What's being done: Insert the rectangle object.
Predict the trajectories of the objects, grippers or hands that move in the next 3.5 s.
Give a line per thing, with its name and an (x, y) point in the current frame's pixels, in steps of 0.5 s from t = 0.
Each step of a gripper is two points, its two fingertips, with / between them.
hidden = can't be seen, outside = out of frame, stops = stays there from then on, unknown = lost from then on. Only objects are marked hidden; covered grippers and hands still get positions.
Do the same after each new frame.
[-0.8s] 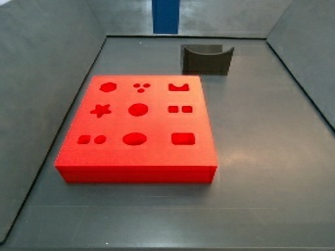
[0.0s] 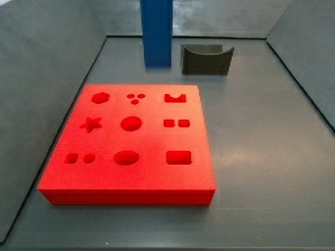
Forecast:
blue rectangular peg: (157, 29) (170, 72) (186, 98) (192, 102) (197, 99) (187, 107) (185, 111) (185, 128)
gripper: outside (184, 67)/(148, 67) (198, 98)/(162, 99) (214, 104)/(180, 106) (212, 100)/(178, 102) (202, 108)/(169, 108) (199, 112)/(166, 112) (197, 128)/(169, 128)

